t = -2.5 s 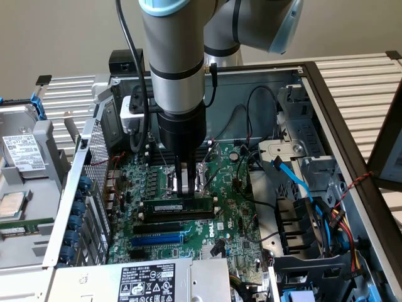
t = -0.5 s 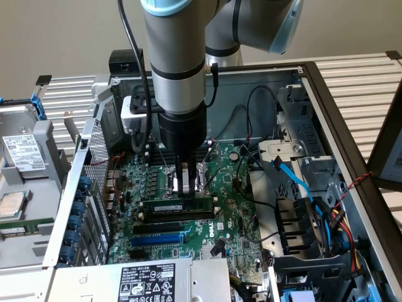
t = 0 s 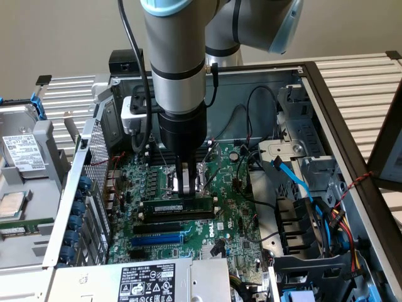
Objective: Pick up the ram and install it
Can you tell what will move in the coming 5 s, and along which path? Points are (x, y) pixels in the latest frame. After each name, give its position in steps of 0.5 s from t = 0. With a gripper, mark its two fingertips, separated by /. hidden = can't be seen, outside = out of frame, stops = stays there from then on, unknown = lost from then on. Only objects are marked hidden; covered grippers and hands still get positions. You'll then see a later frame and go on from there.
black robot gripper: (188, 206)/(188, 203) (188, 206)/(188, 203) (188, 206)/(188, 203) (188, 206)/(188, 203) (188, 206)/(188, 203) (189, 209)/(188, 201) (189, 210)/(188, 199) (189, 210)/(188, 199) (188, 201)/(187, 191) stops

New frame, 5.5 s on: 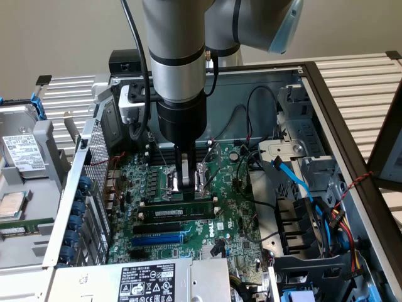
black robot gripper: (188, 199)/(187, 192) (189, 200)/(188, 194) (189, 201)/(188, 196) (189, 202)/(188, 197) (190, 202)/(189, 199) (189, 203)/(189, 200) (189, 204)/(188, 201) (189, 204)/(188, 202) (188, 205)/(187, 202) (186, 205)/(185, 203) (181, 206)/(181, 203)

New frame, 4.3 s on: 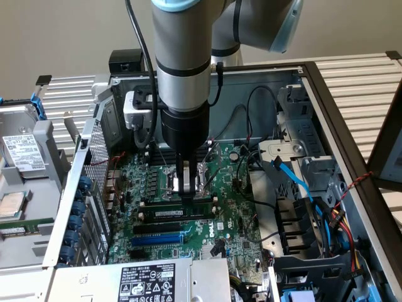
black robot gripper: (188, 205)/(187, 203) (183, 205)/(182, 203) (178, 206)/(178, 203) (173, 206)/(173, 204) (168, 206)/(168, 204) (168, 207)/(168, 205) (168, 206)/(168, 203) (168, 203)/(168, 201) (171, 199)/(171, 197) (174, 197)/(174, 195) (175, 197)/(175, 195)

